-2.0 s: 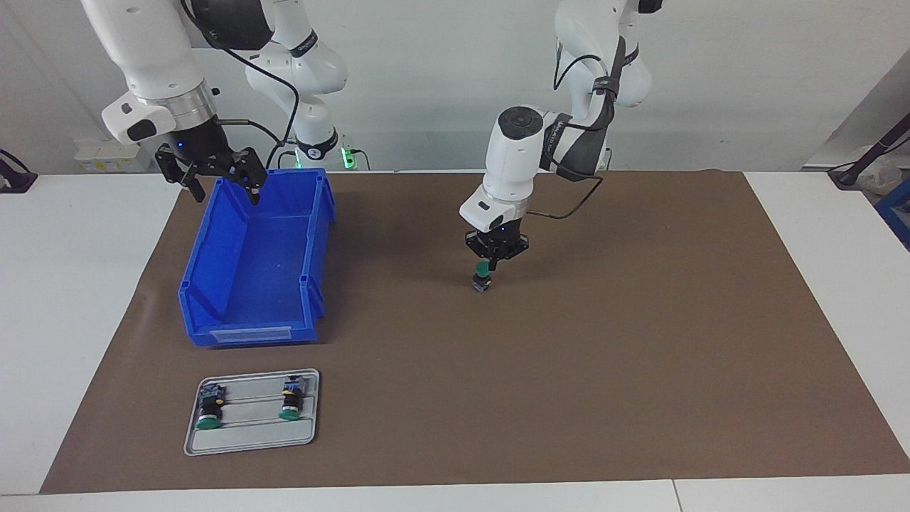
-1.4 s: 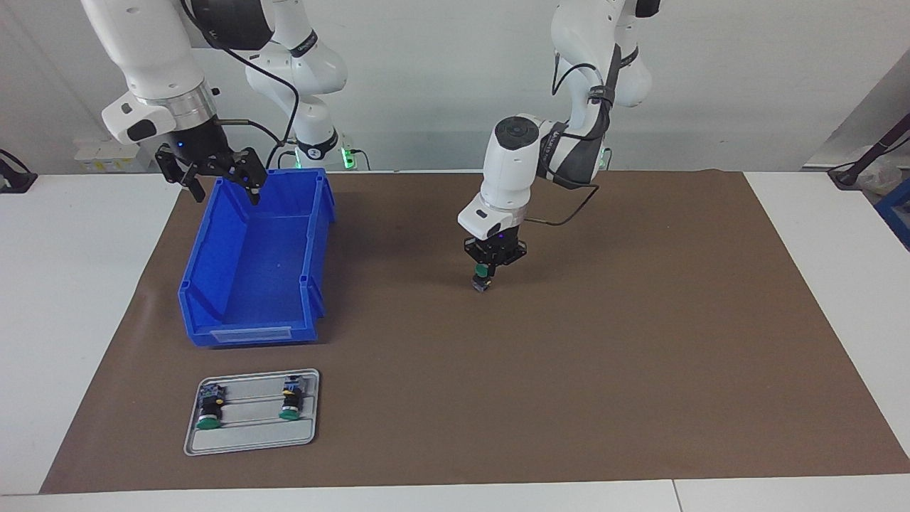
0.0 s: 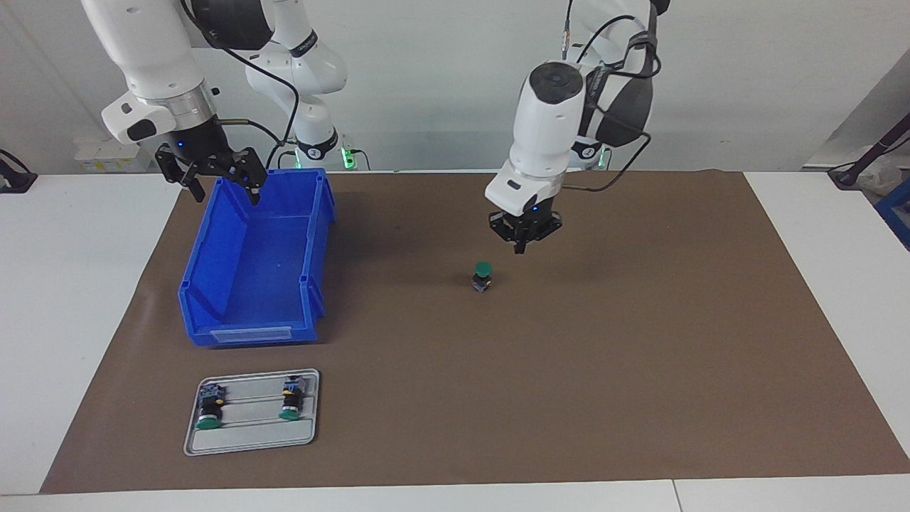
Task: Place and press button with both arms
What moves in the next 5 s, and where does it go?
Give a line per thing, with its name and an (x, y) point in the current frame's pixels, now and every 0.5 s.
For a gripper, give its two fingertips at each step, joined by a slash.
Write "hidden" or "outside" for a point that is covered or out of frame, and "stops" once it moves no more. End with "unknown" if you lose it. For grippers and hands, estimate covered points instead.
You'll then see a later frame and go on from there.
green-capped push button: (482, 277) (482, 277) (482, 277) (482, 277) (482, 277) (482, 277) (482, 277) (482, 277) (480, 276) (471, 272) (420, 257)
robot's left gripper: (518, 250)/(521, 250) (640, 209)/(681, 210) (683, 179)/(730, 181) (673, 189)/(718, 192) (676, 198)/(723, 201) (683, 200)/(730, 200) (683, 181)/(731, 182) stops
robot's right gripper: (203, 198)/(254, 201) (227, 196)/(274, 203) (290, 198)/(332, 208) (365, 222)/(402, 237) (423, 252)/(456, 270) (457, 260)/(488, 278) (466, 263)/(495, 281) (468, 267)/(494, 282) (475, 272)/(487, 280) (467, 269)/(479, 277) (414, 253)/(428, 259)

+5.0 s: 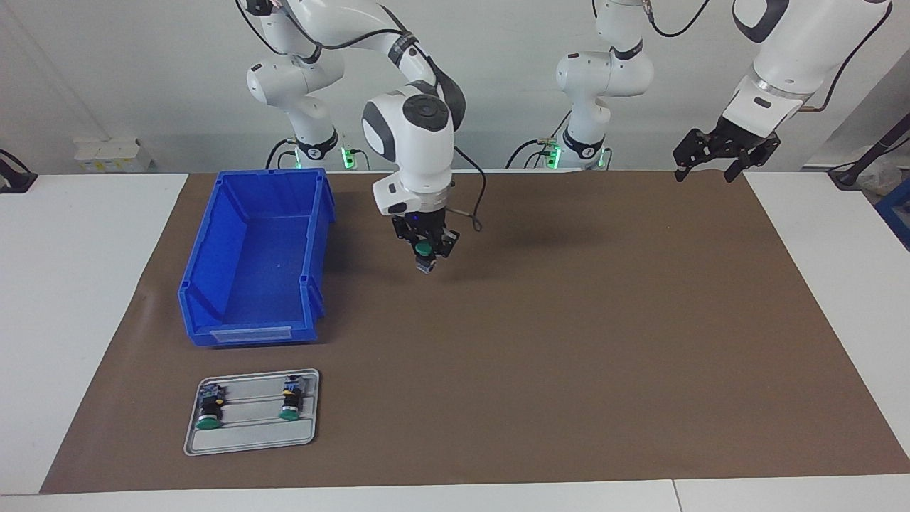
green-capped push button: (424, 257) (347, 244) (295, 249) (266, 273) (257, 297) (264, 306) stops
robot's right gripper: (418, 254)/(431, 260) (344, 233)/(360, 237) (268, 242)/(285, 243) (237, 267)/(254, 267) (250, 298)/(266, 296) (255, 306)/(270, 304) (238, 300)/(276, 297) (214, 256)/(259, 256) (182, 211)/(234, 214) (197, 200)/(248, 204) (200, 198)/(252, 202)

